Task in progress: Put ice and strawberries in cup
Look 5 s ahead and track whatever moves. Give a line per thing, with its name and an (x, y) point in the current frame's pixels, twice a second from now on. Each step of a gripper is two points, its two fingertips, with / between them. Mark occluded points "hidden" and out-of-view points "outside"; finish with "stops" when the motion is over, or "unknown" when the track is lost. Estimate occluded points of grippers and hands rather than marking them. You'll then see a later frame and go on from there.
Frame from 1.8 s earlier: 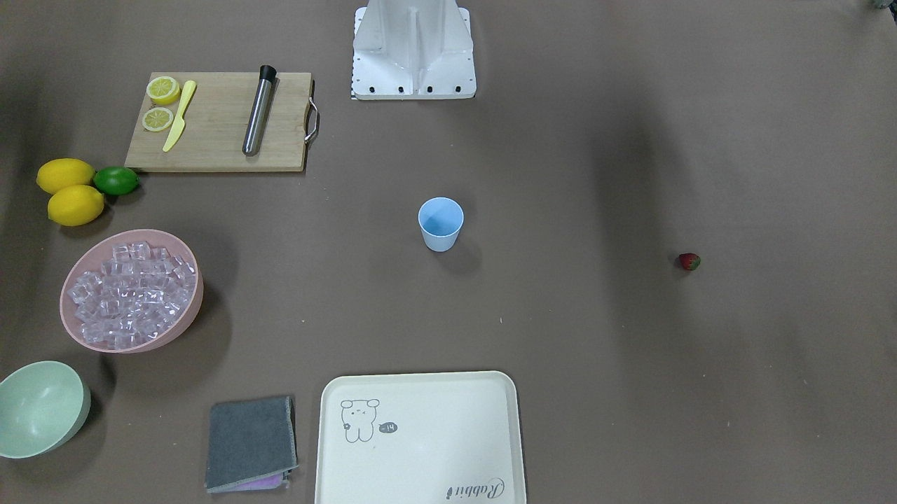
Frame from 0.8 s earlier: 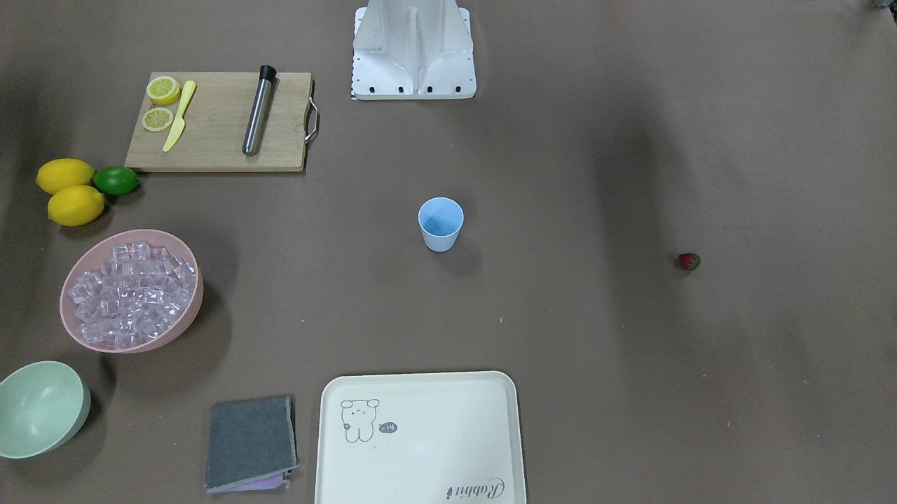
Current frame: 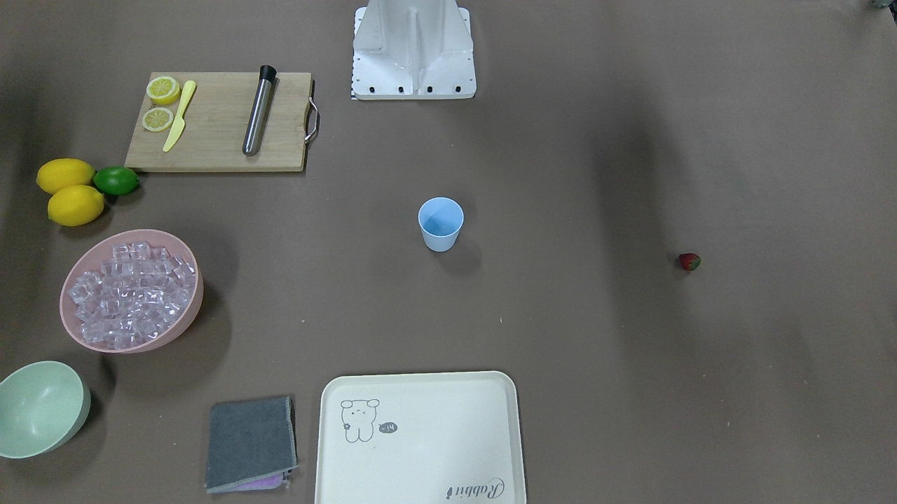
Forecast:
black robot gripper: outside outside outside outside outside outside outside outside (121, 223)/(118, 203) (138, 241)/(136, 223) (165, 271)/(164, 255)

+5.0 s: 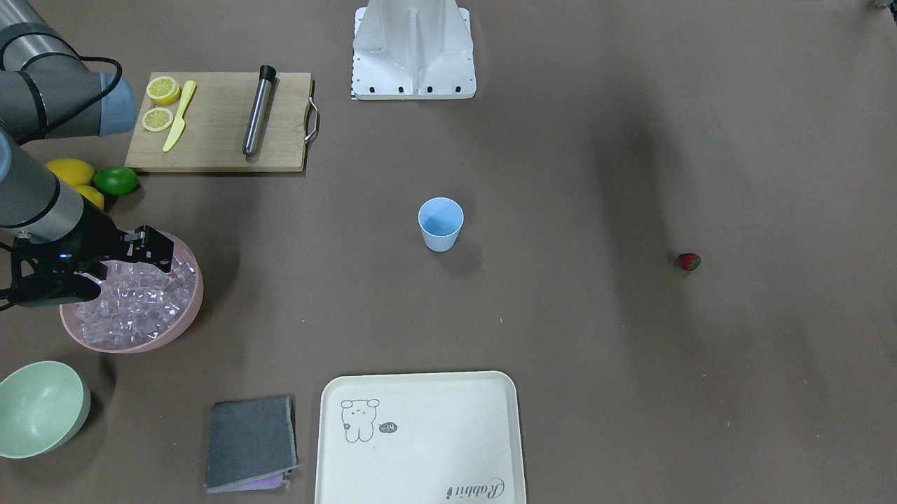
clear ice cube: (174, 284) (174, 284) (174, 284) (174, 284) (174, 284) (187, 285) (204, 287) (220, 288) (278, 267) (350, 238) (421, 209)
black robot gripper: (165, 272)/(165, 256) (173, 275)/(173, 261) (174, 279)/(174, 266) (174, 284)/(175, 271) (174, 288)/(175, 276) (188, 289)/(189, 278) (205, 289)/(207, 279) (223, 290)/(224, 280) (280, 268)/(283, 259) (350, 239)/(355, 232) (420, 210)/(426, 204)

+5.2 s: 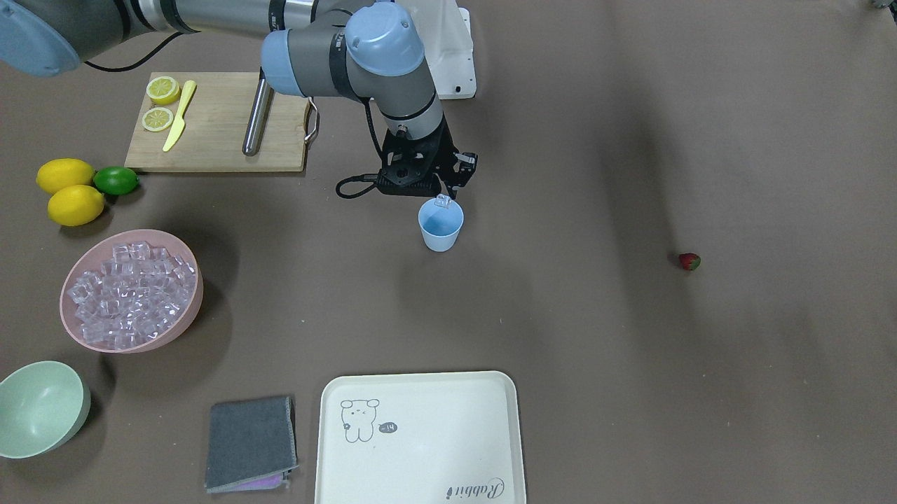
black robot gripper: (442, 202)/(448, 196) (444, 200)/(450, 191) (447, 198)/(451, 186) (398, 213)/(401, 199) (295, 244)/(300, 230) (193, 275)/(198, 261) (151, 302)/(157, 288) (134, 326)/(141, 314) (120, 345)/(129, 334) stops

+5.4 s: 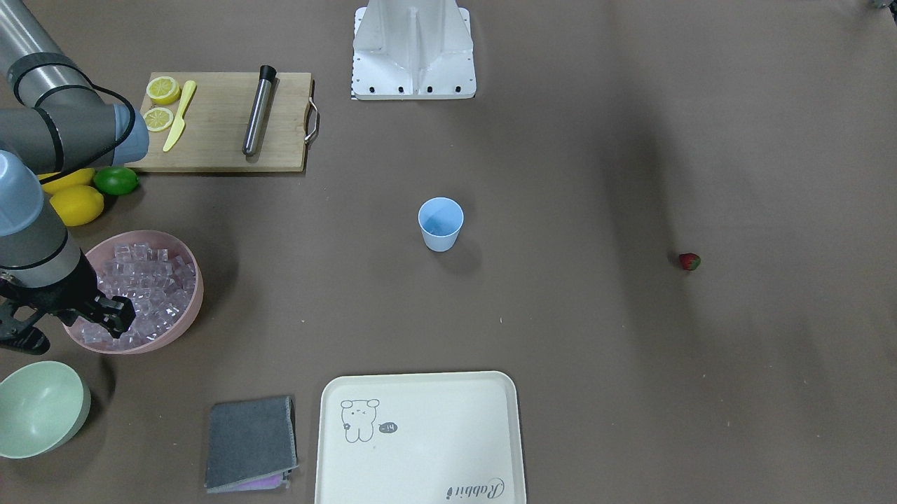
black robot gripper: (115, 337)/(123, 328) (115, 337)/(123, 328) (111, 338)/(120, 328) (106, 338)/(116, 327) (96, 333)/(108, 321) (109, 328)/(121, 317) (128, 324)/(138, 312) (146, 319)/(154, 308) (147, 315)/(152, 303) (144, 319)/(149, 305) (143, 321)/(147, 307)

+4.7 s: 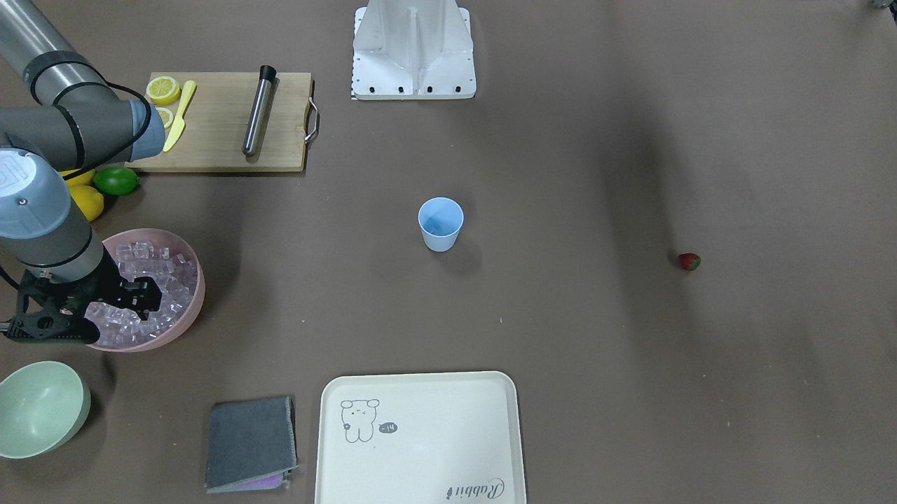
clear ice cube: (144, 321) (144, 321) (144, 321) (144, 321) (143, 321) (137, 317) (129, 313) (157, 295) (264, 252) (372, 228) (427, 215)
black robot gripper: (143, 321)/(147, 307) (143, 322)/(147, 308) (143, 323)/(147, 310) (143, 323)/(146, 312) (142, 323)/(145, 313) (136, 319)/(139, 310) (129, 314)/(133, 305) (157, 295)/(161, 287) (262, 251)/(266, 243) (371, 227)/(375, 221) (426, 214)/(432, 209)

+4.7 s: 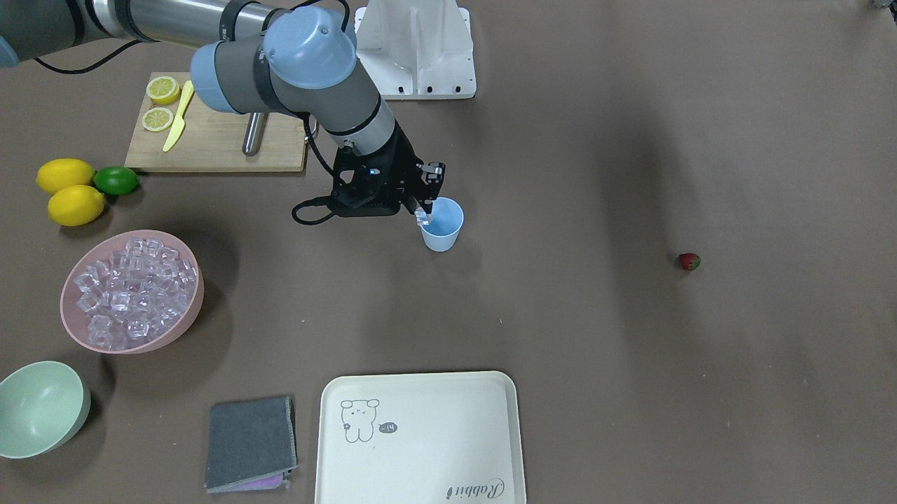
black robot gripper: (422, 216)/(428, 210) (429, 212)/(436, 207) (422, 212)/(428, 206) (386, 218)/(389, 206) (342, 228)/(342, 210) (228, 266)/(231, 249) (134, 298)/(138, 283) (147, 297)/(149, 281) (152, 297)/(152, 281) (148, 299)/(148, 284) (144, 300)/(144, 286)

